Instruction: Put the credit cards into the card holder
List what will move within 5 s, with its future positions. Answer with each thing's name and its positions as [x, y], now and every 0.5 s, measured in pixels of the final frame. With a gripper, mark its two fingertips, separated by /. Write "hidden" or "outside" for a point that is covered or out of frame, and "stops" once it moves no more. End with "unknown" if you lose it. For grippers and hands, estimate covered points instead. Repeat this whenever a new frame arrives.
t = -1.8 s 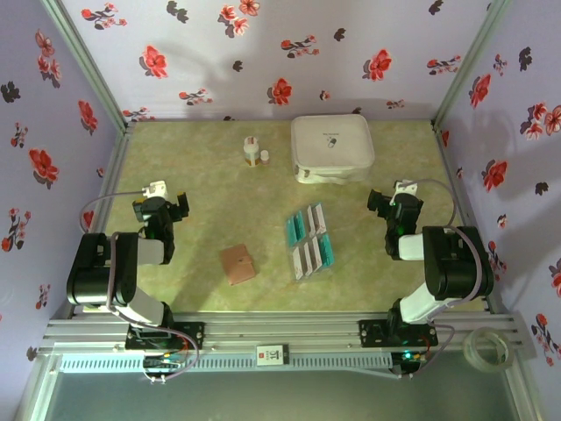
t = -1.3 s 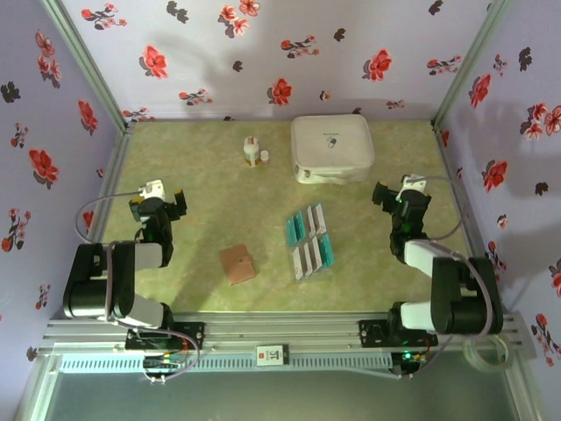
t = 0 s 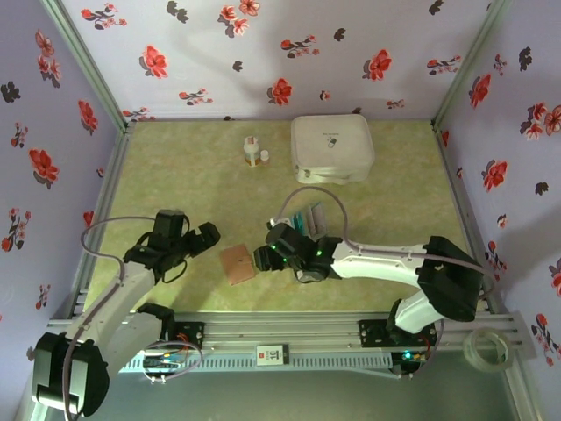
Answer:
clear rack with teal and white cards: [309, 242] [309, 242] [309, 242] [308, 233] [307, 218] [305, 209] stops
robot's left gripper: [189, 249]/[214, 234] [194, 249]/[218, 234] [197, 250]/[221, 235] [198, 248]/[223, 233] [200, 248]/[224, 233] [201, 247]/[225, 232] [203, 247]/[227, 232] [207, 255]/[230, 240] [209, 256]/[232, 240] [215, 258]/[237, 243] [214, 255]/[238, 241]
robot's right gripper: [260, 254]/[279, 250] [267, 279]/[285, 273] [286, 291]/[305, 284] [291, 288]/[311, 282] [295, 260]/[312, 259] [289, 246]/[307, 245] [261, 270]/[279, 268] [249, 269]/[263, 270] [244, 270]/[254, 271] [241, 269]/[243, 270] [245, 264]/[245, 264]

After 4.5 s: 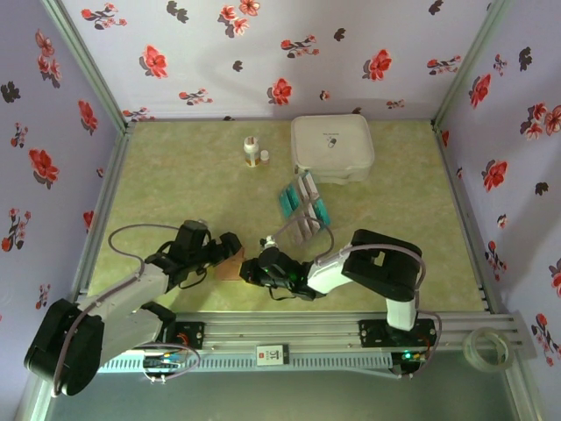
brown leather card holder: [230, 262] [231, 259] [244, 242] [240, 224] [228, 206] [231, 204] [231, 206] [230, 209] [228, 212] [226, 214] [225, 217]
robot's left gripper: [215, 258]/[237, 243] [214, 255]/[238, 241] [207, 237]/[231, 223] [213, 222]/[229, 204] [225, 199]/[231, 179] [224, 192]/[227, 178] [225, 194]/[227, 186] [227, 195]/[227, 193] [224, 200]/[225, 199] [221, 200]/[221, 198] [221, 203]/[221, 201]
robot's right gripper: [241, 269]/[243, 270] [245, 264]/[245, 264] [254, 249]/[254, 249] [248, 226]/[248, 226] [237, 214]/[237, 214] [243, 213]/[243, 213] [244, 213]/[244, 213] [244, 215]/[251, 217] [240, 204]/[258, 205] [226, 213]/[245, 211] [245, 214]/[260, 212]

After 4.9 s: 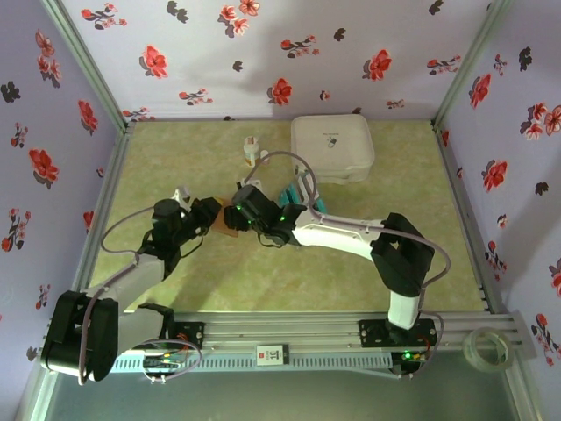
brown leather card holder: [225, 217] [226, 217] [226, 217] [227, 221] [229, 229] [230, 236] [235, 240] [238, 240] stops
robot's left gripper: [221, 203]/[221, 201] [220, 203]/[221, 201] [221, 203]/[221, 201] [221, 210]/[223, 208] [224, 226]/[231, 214] [218, 232]/[226, 219] [204, 236]/[219, 223] [207, 249]/[226, 239] [207, 249]/[225, 242] [213, 240]/[228, 235] [215, 232]/[229, 227]
robot's right gripper: [232, 212]/[247, 210] [266, 213]/[284, 212] [246, 214]/[260, 215] [249, 208]/[249, 208] [225, 204]/[225, 204] [233, 212]/[233, 212] [246, 219]/[246, 219] [258, 229]/[258, 229] [264, 234]/[274, 236] [254, 228]/[262, 228] [258, 246]/[258, 246]

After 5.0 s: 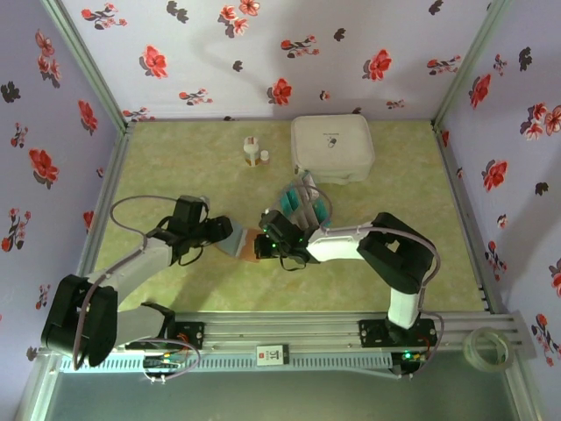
robot's left gripper: [215, 232]/[229, 226] [218, 222]/[225, 219] [220, 222]/[224, 220] [222, 222]/[222, 222] [229, 219]/[229, 218] [221, 227]/[221, 227] [209, 237]/[219, 232] [202, 241]/[215, 236] [200, 231]/[215, 225] [218, 220]/[232, 213] [226, 238]/[237, 232]
robot's right gripper: [258, 246]/[259, 246] [262, 243]/[262, 243] [262, 242]/[262, 242] [261, 241]/[261, 241] [256, 238]/[256, 238] [263, 232]/[267, 232] [253, 226]/[259, 225] [254, 237]/[257, 237] stops

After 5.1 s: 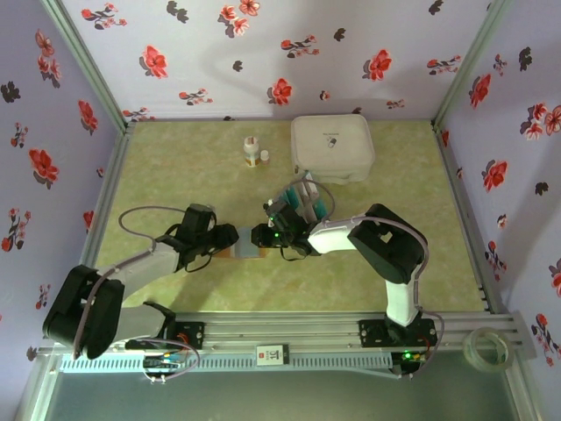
robot's right gripper: [254, 236]/[257, 236] [257, 235]/[262, 235] [251, 225]/[255, 225] [250, 229]/[253, 229] [250, 231]/[254, 231] [248, 232]/[252, 233] [245, 232]/[249, 232] [244, 232]/[248, 232] [242, 231]/[248, 232] [243, 226]/[254, 228] [242, 226]/[252, 228]

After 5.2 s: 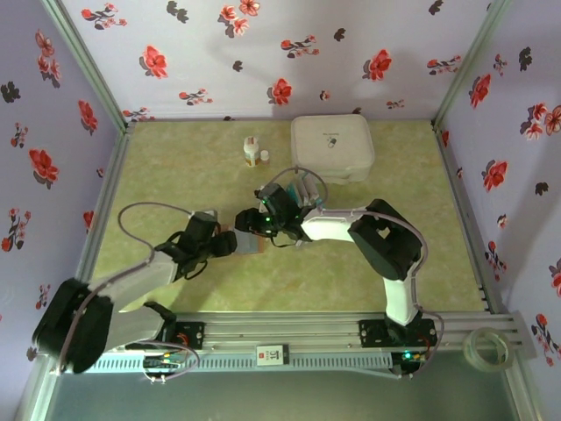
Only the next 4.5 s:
clear rack with teal and white cards: [303, 209] [303, 209] [303, 209] [304, 209] [306, 208] [307, 208] [314, 205] [321, 202] [327, 200] [327, 200]
robot's left gripper: [214, 241]/[231, 238] [195, 236]/[217, 228] [196, 234]/[223, 224] [197, 237]/[224, 227] [198, 239]/[225, 230] [201, 240]/[229, 231] [202, 240]/[230, 232] [202, 241]/[230, 232] [203, 240]/[231, 231] [206, 241]/[235, 234]
robot's right gripper: [237, 225]/[247, 228] [217, 229]/[227, 232] [227, 225]/[238, 228] [253, 219]/[263, 219] [273, 225]/[283, 225] [273, 225]/[285, 225] [283, 219]/[294, 219] [291, 213]/[302, 213] [270, 227]/[283, 227] [279, 228]/[279, 228]

